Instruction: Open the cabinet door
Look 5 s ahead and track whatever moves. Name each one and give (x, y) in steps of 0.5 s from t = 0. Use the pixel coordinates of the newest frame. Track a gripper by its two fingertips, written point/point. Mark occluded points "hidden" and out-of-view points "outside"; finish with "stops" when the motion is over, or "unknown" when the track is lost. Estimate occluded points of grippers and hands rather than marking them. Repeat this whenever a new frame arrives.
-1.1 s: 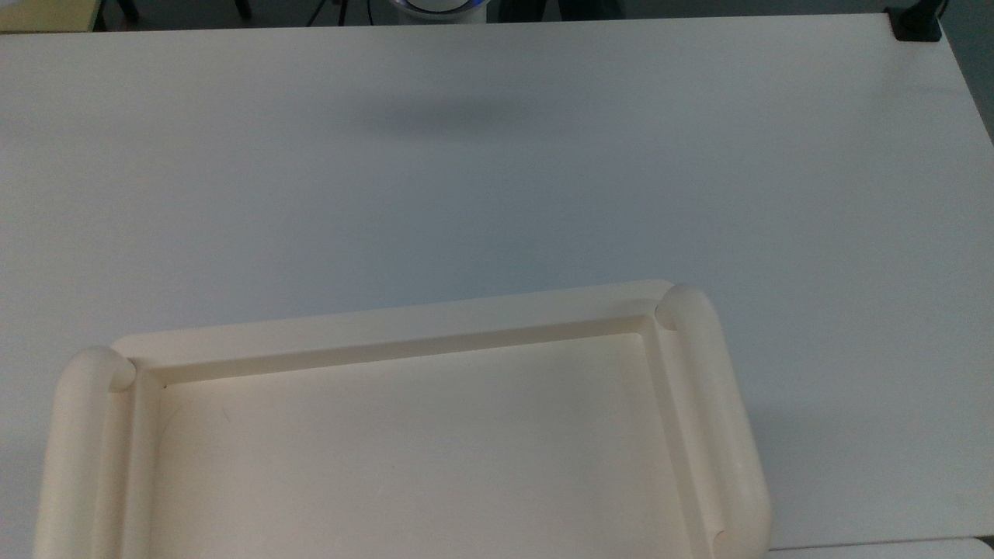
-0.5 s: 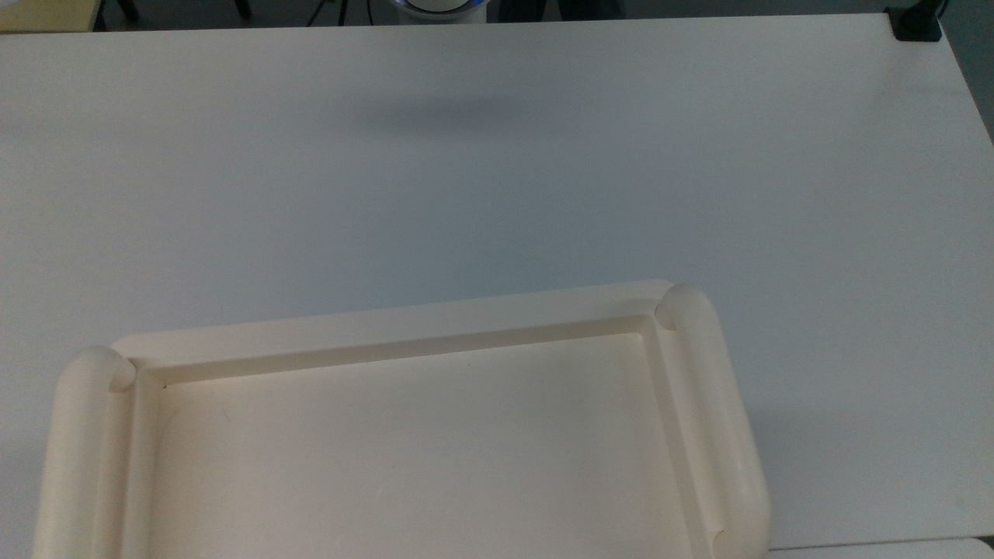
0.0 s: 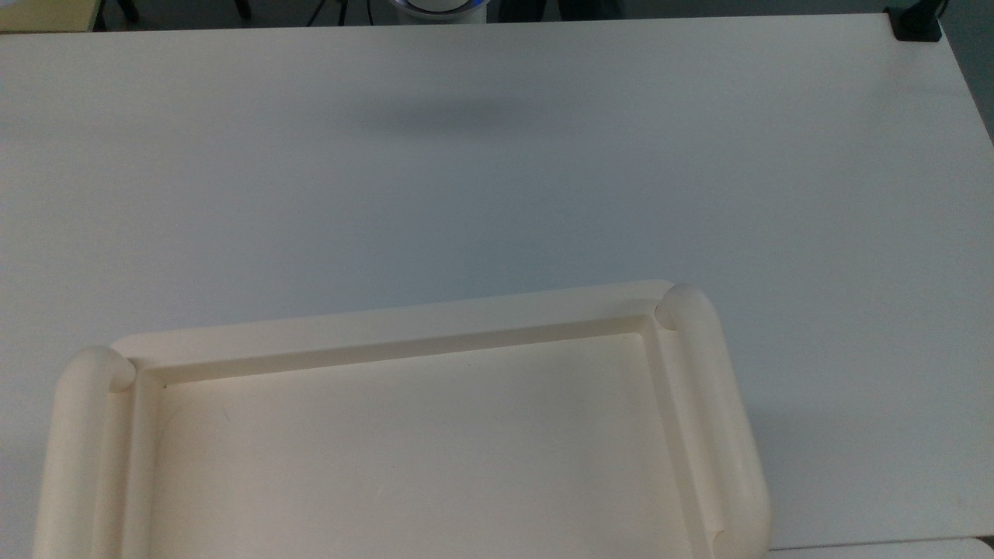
gripper: outside (262, 15)/(351, 22) (337, 116)/(434, 114) (398, 182)/(504, 174) (443, 267)/(550, 259) (473, 296)/(568, 289) (513, 329)/(595, 322) (520, 338)/(582, 334) (527, 350)/(578, 348) (537, 350)/(579, 350) (558, 350)/(577, 349)

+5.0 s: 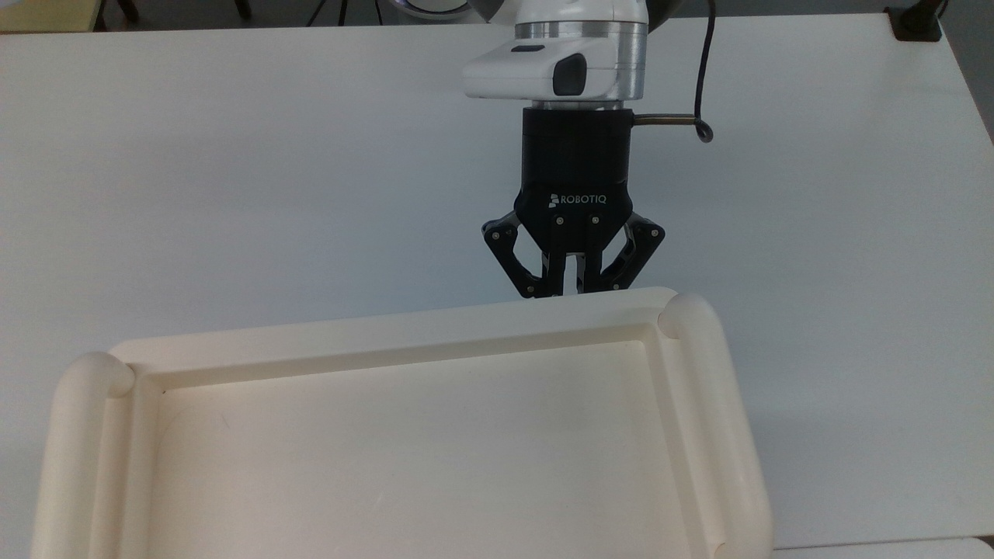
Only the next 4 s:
cream cabinet door: hidden hidden (415, 337) (401, 314) (356, 273) (295, 246) (255, 237) (233, 238) (230, 238)
gripper: (558, 349)/(577, 349) (555, 337)/(573, 337) (544, 296)/(562, 296) (522, 259)/(540, 259) (414, 176)/(441, 175) (312, 101)/(395, 101) (272, 13)/(364, 17) (269, 3)/(360, 7) (263, 2)/(354, 7)

